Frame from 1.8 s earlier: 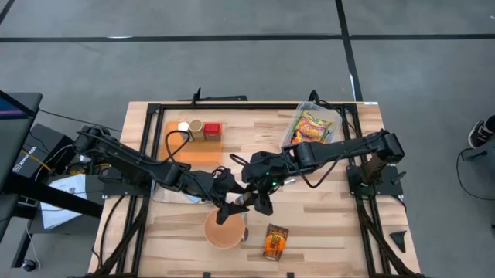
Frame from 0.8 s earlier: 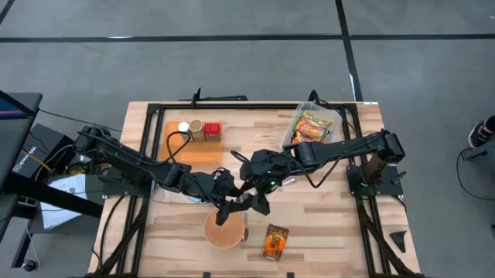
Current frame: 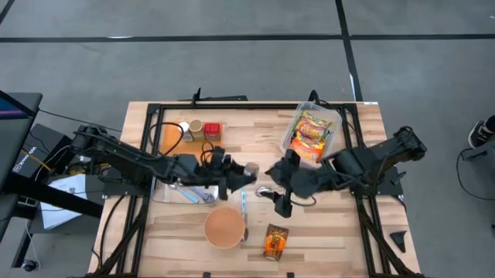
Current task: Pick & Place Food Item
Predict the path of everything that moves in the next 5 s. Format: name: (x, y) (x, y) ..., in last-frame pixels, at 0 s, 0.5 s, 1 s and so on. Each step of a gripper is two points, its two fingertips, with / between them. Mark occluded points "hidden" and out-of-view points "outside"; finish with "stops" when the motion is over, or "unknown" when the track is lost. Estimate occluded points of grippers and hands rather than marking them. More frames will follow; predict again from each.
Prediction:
small glass spice shaker: (251, 171) (251, 169) (245, 168) (241, 173) (244, 181) (247, 185) (247, 183) (248, 185) (248, 183) stops
robot's left gripper: (256, 173)/(256, 179) (257, 169)/(256, 173) (252, 162)/(250, 170) (249, 167)/(246, 180) (254, 179)/(252, 192) (255, 181)/(254, 194) (255, 176)/(255, 189) (248, 162)/(250, 187) (234, 173)/(234, 195) (243, 167)/(246, 190) (252, 172)/(254, 192)
robot's right gripper: (261, 194)/(265, 175) (259, 186)/(266, 164) (251, 186)/(262, 163) (241, 193)/(243, 177) (257, 185)/(250, 184) (249, 184)/(247, 186) (248, 183)/(247, 184) (248, 185)/(247, 185) (245, 180)/(249, 180) stops

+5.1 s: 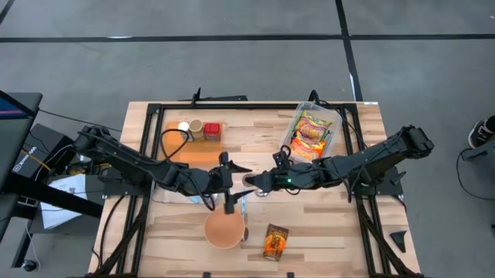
small glass spice shaker: (249, 180) (249, 179) (243, 181) (211, 160) (203, 150) (208, 147) (213, 147) (215, 145) (216, 144) hidden hidden
robot's left gripper: (252, 171)/(255, 189) (253, 174)/(255, 186) (251, 175)/(252, 186) (213, 151)/(219, 159) (199, 145)/(206, 148) (204, 140)/(212, 141) (206, 143)/(214, 143) (208, 145)/(215, 145) (209, 144)/(218, 144) (215, 137)/(223, 138) (222, 178)/(220, 186)
robot's right gripper: (246, 179)/(251, 178) (246, 179)/(252, 178) (244, 178)/(252, 175) (250, 172)/(259, 169) (253, 173)/(263, 170) (253, 173)/(262, 170) (252, 171)/(262, 168) (254, 168)/(263, 164) (254, 168)/(263, 164) (253, 168)/(262, 164) (262, 198)/(269, 185)

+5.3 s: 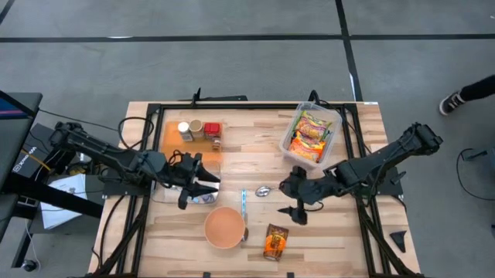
silver metal spoon: (275, 187) (275, 187) hidden (273, 197) (273, 199) (273, 199) (273, 200) (273, 200) (271, 201) (269, 202) (261, 201)
robot's right gripper: (277, 210)/(279, 189) (272, 202)/(271, 185) (271, 202)/(271, 188) (269, 208)/(268, 195) (267, 208)/(267, 195) (267, 208)/(266, 195) (265, 208)/(265, 195) (267, 211)/(267, 198) (267, 205)/(267, 204) (261, 205)/(261, 204) (255, 206)/(255, 205)

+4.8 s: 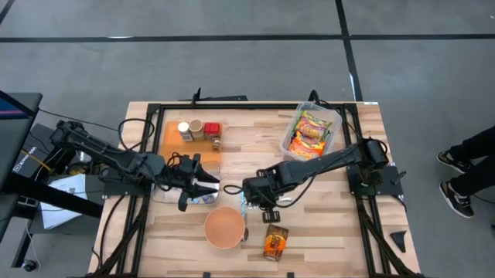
silver metal spoon: (268, 202) (252, 201) (251, 201) (251, 201) (250, 202) (252, 201) (225, 183) (197, 183) (196, 184) stops
robot's left gripper: (220, 183)/(218, 191) (222, 201)/(221, 211) (233, 197)/(232, 207) (236, 192)/(235, 199) (236, 192)/(237, 193) (236, 191)/(236, 192) (215, 178)/(215, 179) (189, 181)/(189, 181) (178, 181)/(179, 181) stops
robot's right gripper: (261, 204)/(261, 204) (246, 203)/(245, 202) (244, 201)/(244, 200) (242, 201)/(242, 200) (242, 201)/(242, 200) (242, 206)/(242, 201) (247, 201)/(248, 187) (250, 195)/(251, 181) stops

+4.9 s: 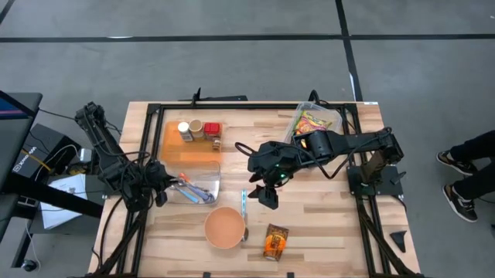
brown and orange snack packet: (275, 242) (275, 242) (275, 242) (275, 242) (275, 242) (275, 242) (275, 242) (275, 240) (269, 241) (261, 240) (258, 240)
robot's left gripper: (177, 180)/(178, 181) (178, 177)/(179, 182) (185, 189)/(186, 194) (189, 187)/(189, 192) (192, 179)/(193, 183) stops
robot's right gripper: (249, 197)/(250, 182) (250, 195)/(252, 181) (267, 201)/(272, 187) (276, 224)/(285, 215) (285, 233)/(297, 229) (289, 233)/(302, 234) (282, 239)/(295, 241) (278, 234)/(288, 236) (275, 230)/(278, 231) (270, 229)/(270, 229) (269, 230)/(269, 230)

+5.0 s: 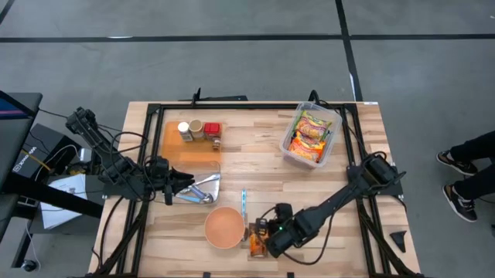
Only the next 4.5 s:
brown and orange snack packet: (258, 240) (259, 240) (259, 240) (258, 240) (258, 239) (275, 229) (273, 210) (266, 199) (263, 195) (264, 196)
robot's left gripper: (194, 176)/(195, 180) (194, 176)/(195, 180) (194, 177)/(195, 181) (194, 177)/(195, 181) (194, 177)/(195, 181) (194, 179)/(195, 184) (210, 190)/(210, 198) (241, 185)/(243, 195) (256, 186)/(257, 194) (257, 190)/(257, 190)
robot's right gripper: (269, 230)/(269, 230) (263, 237)/(267, 237) (261, 241)/(270, 242) (256, 250)/(264, 250) (261, 251)/(261, 251) (278, 244)/(278, 244) (281, 220)/(281, 220) (276, 206)/(276, 206) (271, 199)/(271, 199) (270, 200)/(270, 199)

